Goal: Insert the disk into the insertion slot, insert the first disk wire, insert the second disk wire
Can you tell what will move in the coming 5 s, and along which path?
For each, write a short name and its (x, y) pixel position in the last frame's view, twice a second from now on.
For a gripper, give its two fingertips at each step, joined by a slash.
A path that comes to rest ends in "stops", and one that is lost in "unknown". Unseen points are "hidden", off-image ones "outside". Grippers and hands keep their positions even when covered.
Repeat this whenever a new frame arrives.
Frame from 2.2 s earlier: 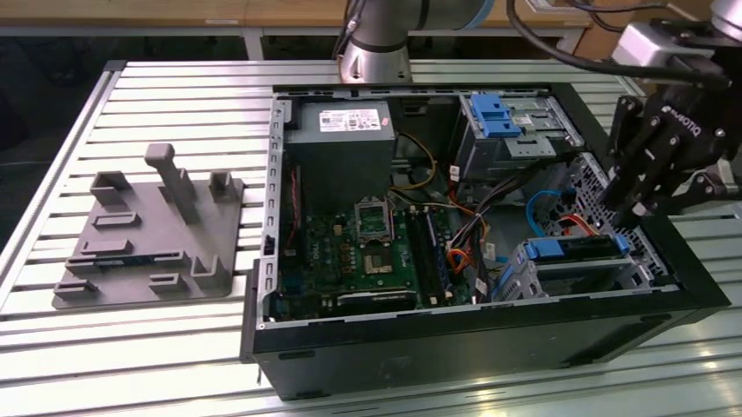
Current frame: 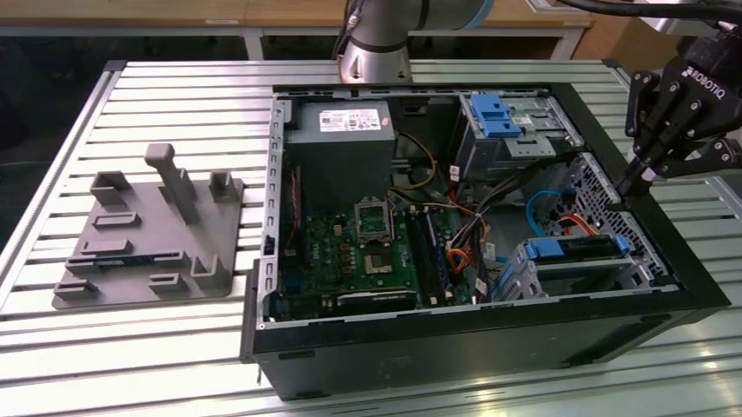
gripper: (625, 190)/(628, 193) (625, 190)/(628, 193) (615, 176)/(624, 188) (600, 153)/(619, 178) (593, 147)/(617, 175) (593, 155)/(619, 182) (597, 163)/(625, 187) (595, 169)/(620, 189) (594, 172)/(613, 188) (585, 171)/(604, 187) (576, 173)/(595, 189)

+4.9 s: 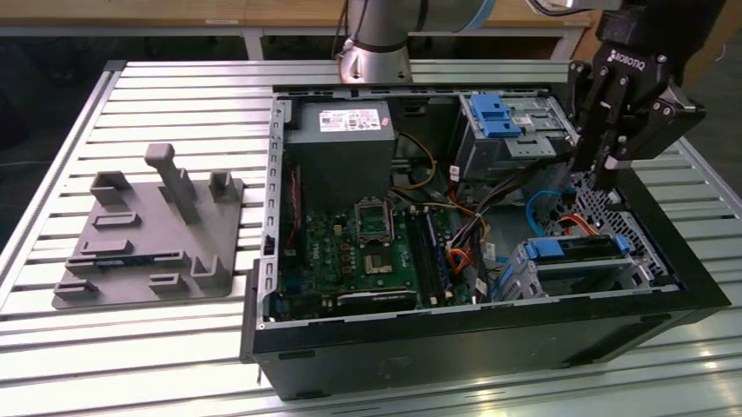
gripper: (577, 173)/(596, 188) (572, 175)/(591, 190) (567, 179)/(585, 194) (565, 184)/(583, 199) (563, 186)/(581, 202) (562, 187)/(580, 203) (562, 189)/(579, 203) (563, 192)/(576, 203) stops

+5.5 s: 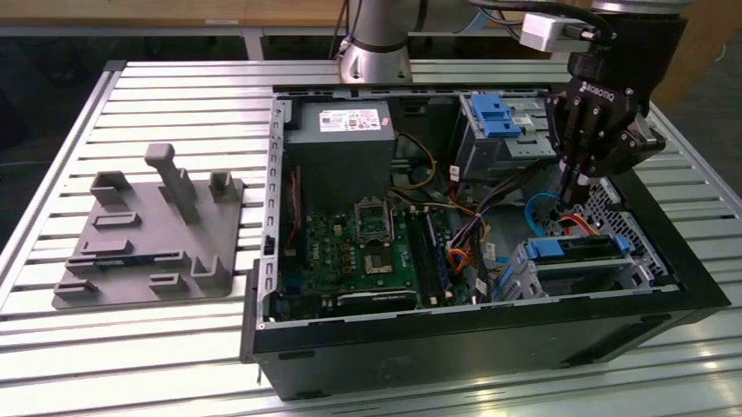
gripper: (567, 200)/(570, 203) (566, 200)/(570, 203) (571, 200)/(575, 203) (574, 199)/(577, 202) (572, 199)/(576, 202) (575, 205)/(579, 208) (582, 217)/(586, 221) (577, 214)/(581, 218) (574, 207)/(577, 211) stops

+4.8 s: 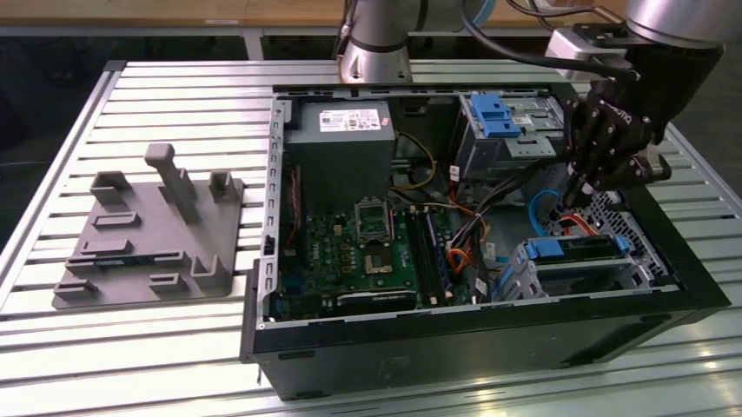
gripper: (570, 201)/(573, 205) (571, 204)/(574, 208) (573, 210)/(576, 214) (578, 219)/(581, 223) (576, 215)/(578, 220) (576, 216)/(579, 221) (576, 215)/(578, 219) (577, 215)/(579, 220) (577, 216)/(580, 221) (579, 220)/(582, 224) (581, 223)/(584, 228)

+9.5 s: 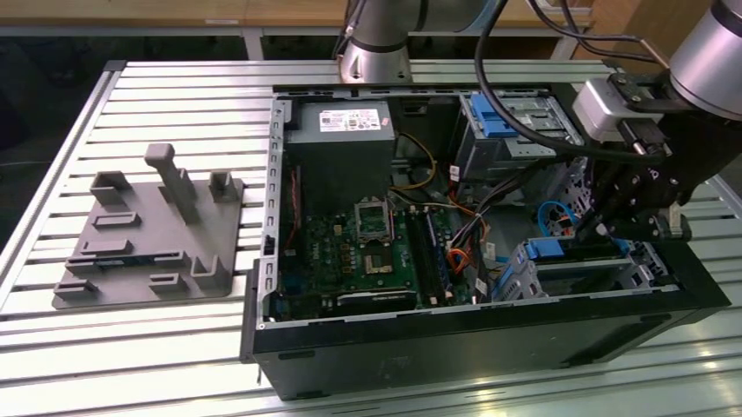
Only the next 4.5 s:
gripper: (584, 234)/(586, 239) (584, 235)/(586, 240) (583, 236)/(585, 241) (582, 237)/(584, 242) (581, 238)/(584, 243) (581, 239)/(583, 244) (580, 241)/(582, 246) (578, 239)/(583, 249) (582, 229)/(590, 244) (590, 215)/(597, 231)

